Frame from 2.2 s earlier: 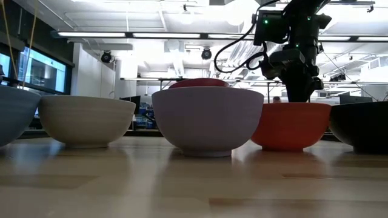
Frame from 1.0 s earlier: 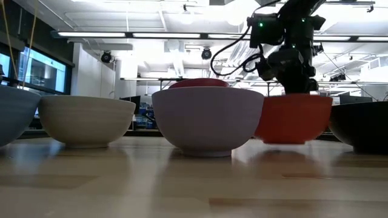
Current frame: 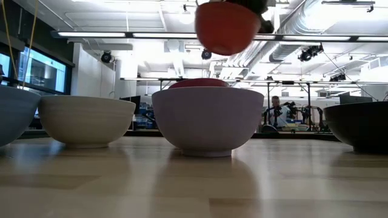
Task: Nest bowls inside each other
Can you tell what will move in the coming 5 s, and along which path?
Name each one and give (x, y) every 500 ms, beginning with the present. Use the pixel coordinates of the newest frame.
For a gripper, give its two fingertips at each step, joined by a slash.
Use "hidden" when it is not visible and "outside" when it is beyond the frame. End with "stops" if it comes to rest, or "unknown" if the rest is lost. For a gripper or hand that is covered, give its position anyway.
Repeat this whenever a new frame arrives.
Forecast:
orange bowl: (227, 28) (205, 66) (202, 75) (201, 81) (202, 87) (202, 91) stops
robot's left gripper: outside outside outside outside outside outside outside (112, 26)/(107, 22) (110, 65)/(106, 62) (107, 85)/(105, 80) (100, 113)/(98, 109)
robot's right gripper: (239, 40)/(239, 40) (219, 68)/(219, 68) (219, 74)/(219, 74) (217, 84)/(217, 84) (220, 89)/(220, 89) (220, 89)/(221, 90) (220, 78)/(225, 81) (222, 21)/(223, 28) outside outside outside

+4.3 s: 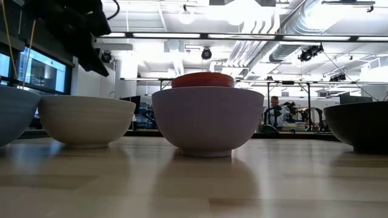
cream bowl: (87, 122) (88, 122) (89, 122) (95, 117) (130, 71) (166, 42) (199, 51) (203, 71) (205, 80) (208, 82) (209, 82)
robot's left gripper: (107, 76)/(104, 72) (101, 104)/(99, 100) (104, 113)/(102, 110) (108, 110)/(108, 110) (136, 74)/(136, 74) (164, 45)/(164, 45) (197, 58)/(197, 58) (200, 76)/(200, 76) (200, 89)/(200, 89) (206, 83)/(207, 80) (186, 58)/(186, 53)

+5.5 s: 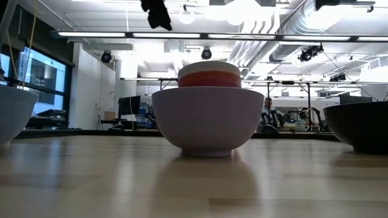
black bowl: (373, 127) (373, 127) (373, 127) (373, 127) (373, 127) (368, 127) (355, 127) (339, 124) (307, 70) (268, 31) (232, 45)
robot's left gripper: (170, 29)/(168, 23) (167, 23)/(165, 17) (168, 23)/(166, 16) (169, 22)/(167, 16) (166, 35)/(164, 29) (165, 36)/(163, 30) (164, 37)/(162, 30) (155, 27)/(152, 20) (144, 11)/(141, 4) (134, 3)/outside outside
robot's right gripper: (318, 3)/(318, 12) (377, 61)/(375, 66) (362, 93)/(362, 94) (355, 102)/(356, 103) (351, 110)/(350, 110) (354, 115)/(353, 115) (353, 115)/(353, 115) (345, 103)/(345, 103) (322, 65)/(322, 65) (281, 31)/(281, 31) (234, 49)/(234, 49)

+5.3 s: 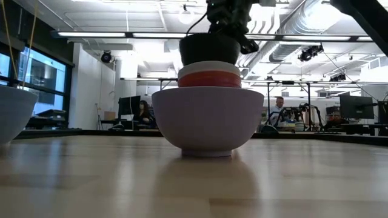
black bowl: (210, 54) (215, 69) (216, 74) (215, 75) stops
blue-gray bowl: (1, 117) (1, 117) (1, 117) (1, 117) (1, 117) (1, 117) (1, 117) (1, 117) (1, 117) (4, 109) (11, 90)
robot's left gripper: outside (115, 3)/outside (116, 3)/outside (116, 3)/outside (112, 9)/(108, 2) (76, 54)/(69, 45) (51, 84)/(43, 75) (27, 96)/(13, 85) (27, 98)/(11, 89) (15, 113)/outside (13, 108)/(13, 108)
robot's right gripper: (228, 60)/(228, 60) (237, 73)/(237, 73) (234, 74)/(234, 74) (230, 72)/(233, 75) (234, 50)/(239, 57) outside outside outside outside outside outside

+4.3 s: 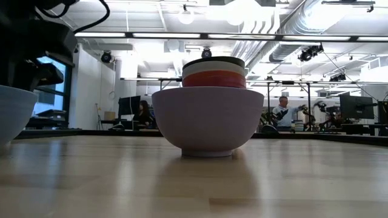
orange bowl: (213, 91) (213, 91) (213, 91) (213, 91) (213, 91) (213, 91) (213, 91) (211, 91) (204, 91) (200, 91) (199, 91)
cream bowl: (213, 82) (213, 82) (213, 82) (213, 82) (213, 82) (213, 82) (213, 82) (211, 82) (204, 82) (200, 82) (199, 82)
black bowl: (213, 78) (213, 78) (213, 78) (213, 78) (213, 78) (213, 78) (213, 78) (211, 77) (204, 77) (199, 77) (198, 77)
blue-gray bowl: (1, 117) (8, 98) (45, 60) (123, 18) (180, 22) (202, 39) (210, 53) (211, 64) (203, 67) (199, 70) (198, 70)
red bowl: (213, 97) (213, 97) (213, 97) (213, 97) (213, 97) (213, 97) (213, 97) (211, 97) (204, 97) (200, 97) (199, 97)
robot's left gripper: (16, 105)/outside (10, 112)/(8, 111) (66, 81)/(66, 81) (136, 28)/(136, 28) (183, 32)/(183, 32) (202, 52)/(202, 52) (214, 47)/(214, 47) (206, 69)/(206, 69) (199, 71)/(199, 71) (195, 72)/(195, 71) (200, 66)/(200, 61)

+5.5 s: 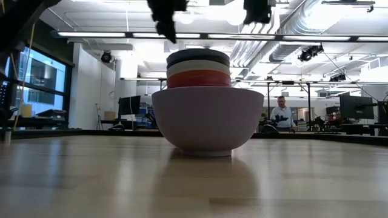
pale pink bowl: (207, 121) (207, 121) (207, 121) (207, 121) (207, 121) (207, 121) (207, 121) (207, 121) (204, 109) (196, 120) (198, 121)
robot's left gripper: (176, 43)/(175, 37) (159, 36)/(159, 31) (154, 46)/(154, 41) (151, 43)/(151, 37) (142, 21)/(142, 15) (139, 0)/outside (138, 5)/outside (136, 13)/(133, 7) (132, 4)/outside stops
robot's right gripper: (246, 13)/(246, 26) (230, 59)/(239, 66) (239, 75)/(250, 79) (250, 93)/(262, 94) (250, 90)/(260, 92) (252, 86)/(268, 89) (252, 82)/(270, 87) (249, 89)/(265, 92) (248, 119)/(264, 122) (241, 99)/(256, 103) (244, 118)/(260, 122)

